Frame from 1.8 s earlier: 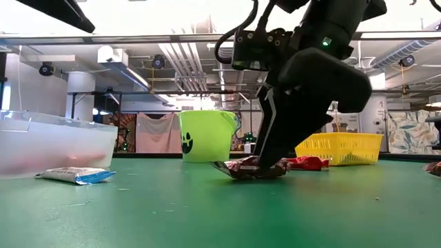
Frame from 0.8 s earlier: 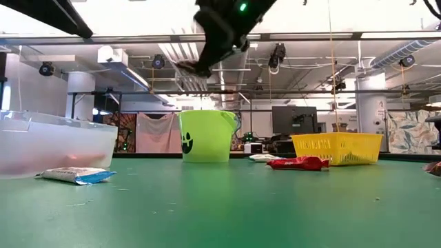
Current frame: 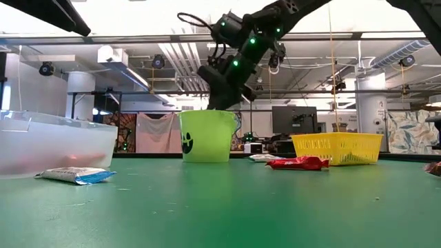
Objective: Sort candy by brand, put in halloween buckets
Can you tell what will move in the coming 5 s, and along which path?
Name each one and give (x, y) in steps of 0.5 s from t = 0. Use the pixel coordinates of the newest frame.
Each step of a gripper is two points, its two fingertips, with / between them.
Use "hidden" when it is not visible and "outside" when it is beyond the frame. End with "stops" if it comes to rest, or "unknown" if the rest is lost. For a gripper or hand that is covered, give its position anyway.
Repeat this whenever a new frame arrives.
white and blue candy bar: (76, 175) (76, 175) (76, 175) (76, 175) (76, 175) (91, 173) (134, 171) (153, 172) (165, 173) stops
robot's left gripper: (87, 33)/(74, 29) (68, 25)/(49, 18) (60, 20)/(39, 11) (60, 20)/(39, 10) (60, 20)/(39, 10) (60, 20)/(39, 11) (60, 23)/(39, 14) (60, 24)/(39, 15) (59, 24)/(37, 14) (104, 77)/(96, 77) (141, 163)/(141, 163)
robot's right gripper: (207, 112)/(214, 113) (166, 66)/(174, 73) (98, 57)/(118, 70) (56, 153)/(98, 150) (79, 195)/(107, 186) (106, 184)/(114, 181) (144, 176)/(144, 175) (152, 140)/(153, 140) (191, 130)/(191, 129) (216, 120)/(217, 120) (210, 140)/(214, 141)

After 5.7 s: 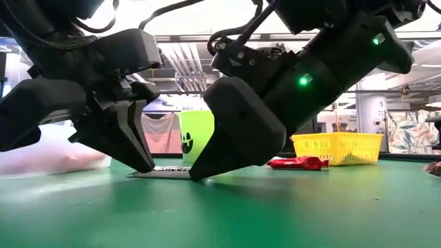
white and blue candy bar: (169, 173) (173, 173) (178, 169) (197, 153) hidden hidden hidden hidden hidden hidden hidden
robot's left gripper: (141, 182)/(141, 182) (142, 183)/(142, 183) (147, 125)/(147, 125) (135, 34)/(135, 34) outside outside outside (101, 15)/(101, 15) (101, 16)/(101, 16) (101, 16)/(101, 16) (99, 27)/(99, 27)
robot's right gripper: (193, 176)/(211, 168) (193, 209)/(203, 203) (189, 187)/(195, 184) (216, 137)/(220, 137) (327, 91)/(331, 91) (331, 110)/(347, 107) (284, 95)/(297, 103) (383, 126)/(398, 142) outside outside outside

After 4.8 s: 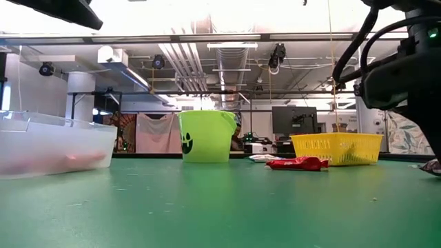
brown candy bar: (433, 167) (424, 152) (240, 87) (221, 93) hidden hidden hidden hidden hidden hidden hidden
red KitKat bar: hidden hidden hidden hidden hidden hidden hidden hidden (12, 122) (38, 59) (23, 116)
robot's left gripper: (99, 25)/(99, 25) (99, 27)/(99, 27) (72, 23)/(72, 23) (33, 25)/(32, 24) (23, 58)/outside outside outside outside (25, 105)/(24, 105) (62, 51)/(62, 51) (50, 107)/(48, 107)
robot's right gripper: outside outside (230, 89)/(232, 92) (213, 82)/(215, 84) (209, 97)/(216, 100) (211, 80)/(222, 86) (221, 41)/(231, 50) (226, 15)/(236, 26) (226, 15)/(236, 26) (228, 23)/(238, 33) (233, 32)/(242, 43)

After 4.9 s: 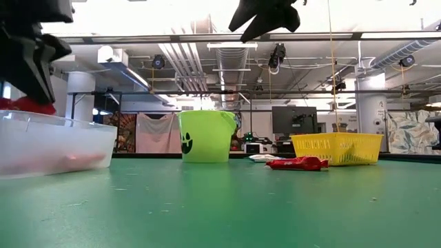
red KitKat bar: (25, 107) (18, 151) (15, 165) stops
white and blue candy bar: (266, 158) (266, 158) (266, 158) (266, 158) (266, 158) (266, 158) (268, 143) (289, 110) (316, 118) hidden hidden
robot's left gripper: (50, 102)/(49, 102) (49, 104)/(36, 105) (96, 35)/(90, 32) (96, 35)/(91, 33) (96, 36)/(90, 34) (96, 36)/(90, 34) (97, 35)/(91, 34) (97, 35)/(92, 33) (98, 33)/(93, 31) (98, 34)/(93, 31) (106, 38)/(100, 35)
robot's right gripper: (232, 31)/(242, 41) (242, 53)/(251, 63) (263, 94)/(267, 95) (261, 133)/(259, 132) (268, 157)/(266, 155) (271, 163)/(270, 162) (271, 153)/(271, 153) (291, 111)/(291, 111) (323, 119)/(326, 119) (316, 120)/(323, 119) (307, 115)/(306, 117)

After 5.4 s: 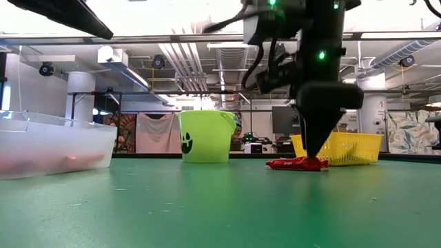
red KitKat bar: (298, 163) (274, 147) (245, 127) (215, 90) (184, 52) (156, 32) (115, 44) (29, 101) (21, 157) stops
robot's left gripper: (111, 36)/(105, 32) (112, 32)/(106, 30) (117, 28)/(108, 24) (134, 35)/(120, 31) (150, 19)/(138, 13) (149, 19)/(148, 18) (101, 30)/(99, 29) (34, 76)/(30, 77) (34, 82)/(10, 86) (97, 18)/(85, 14) outside
robot's right gripper: (312, 156)/(308, 150) (308, 171)/(307, 168) (259, 132)/(258, 132) (178, 44)/(178, 46) (174, 33)/(174, 34) (174, 34)/(172, 41) (172, 22)/(170, 48) (171, 25)/(170, 51) (193, 72)/(197, 89) (257, 120)/(266, 121) (284, 124)/(285, 124)

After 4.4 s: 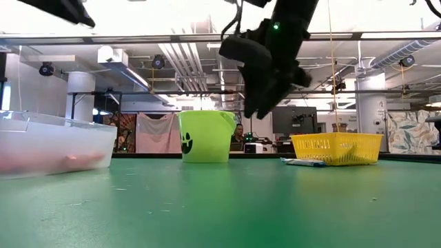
white and blue candy bar: (303, 163) (303, 163) (303, 163) (302, 160) (294, 159) (283, 164) (283, 164) (283, 164) (283, 164) (283, 164) (278, 164)
robot's left gripper: (89, 28)/(75, 26) (110, 4)/(103, 0) outside stops
robot's right gripper: (247, 118)/(258, 119) (280, 124)/(280, 124) (313, 135)/(314, 135) (314, 159)/(315, 159) (307, 168)/(308, 169) (283, 137)/(284, 137) (295, 151)/(301, 149) (289, 145)/(299, 147) (279, 159)/(294, 157) (281, 176)/(298, 173) (286, 176)/(291, 175)

